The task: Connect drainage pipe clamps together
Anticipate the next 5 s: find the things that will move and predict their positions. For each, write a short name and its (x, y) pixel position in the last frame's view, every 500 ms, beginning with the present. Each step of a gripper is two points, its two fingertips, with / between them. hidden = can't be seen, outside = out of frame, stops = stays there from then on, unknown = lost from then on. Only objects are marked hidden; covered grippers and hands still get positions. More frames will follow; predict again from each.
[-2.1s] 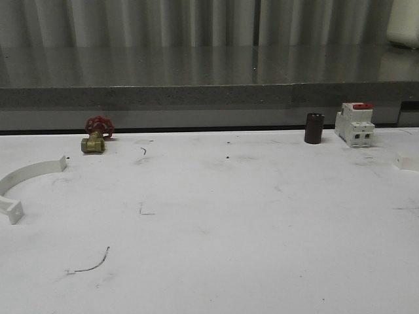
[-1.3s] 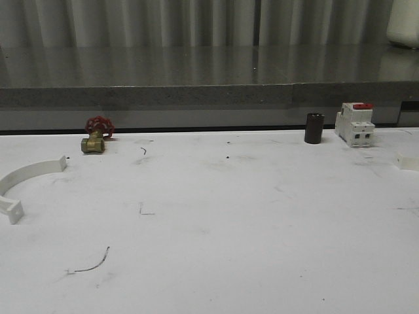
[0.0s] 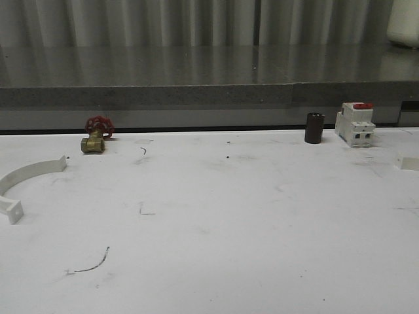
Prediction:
white half-ring pipe clamp: (25, 188) (25, 188) (25, 188) (25, 188) (25, 188) (26, 188) (33, 185) (107, 143) (174, 136) (230, 183) (232, 189)
robot's left gripper: outside outside outside outside/(9, 180) outside/(15, 187) outside/(14, 192) (0, 191)/(11, 191) (47, 133)/(57, 133) (173, 139)/(185, 140) (199, 182)/(211, 182) (202, 188)/(214, 189)

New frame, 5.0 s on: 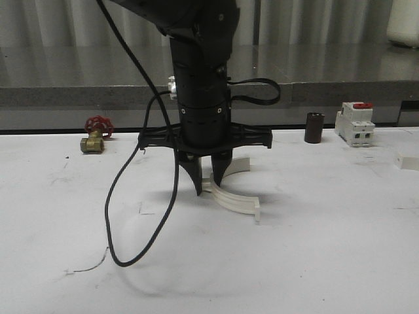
white half-ring pipe clamp: (411, 164) (411, 164) (411, 164) (411, 164) (411, 164) (411, 164) (411, 164) (411, 164) (411, 164) (410, 150) (403, 121)
robot's left gripper: (202, 188)/(214, 189) (203, 191)/(228, 191) (183, 42)/(208, 47) outside outside stops

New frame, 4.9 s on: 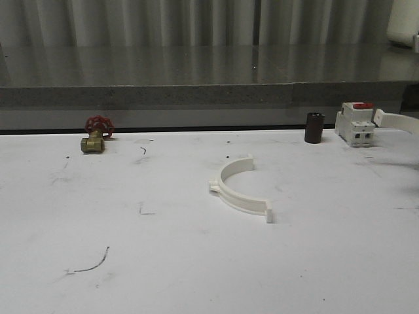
white half-ring pipe clamp: (407, 128) (371, 71) (341, 83) (315, 132) (293, 170) (288, 176) (284, 181) (283, 186) stops
robot's right gripper: outside (395, 59)/(413, 58) (364, 90)/(383, 91) (320, 148)/(336, 149) (308, 173)/(323, 174) (298, 178)/(313, 179) (298, 183)/(314, 183) (298, 184)/(313, 185) (297, 184)/(313, 185) (294, 184)/(312, 185) (313, 130)/(332, 130)

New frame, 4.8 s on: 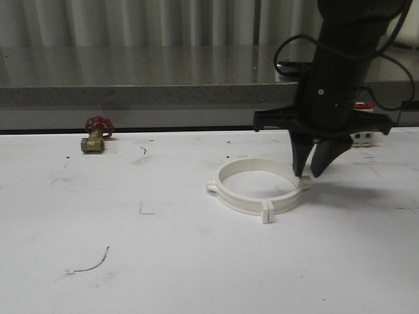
robot's right gripper: (297, 171)/(316, 172) (328, 27)/(347, 26) outside stops

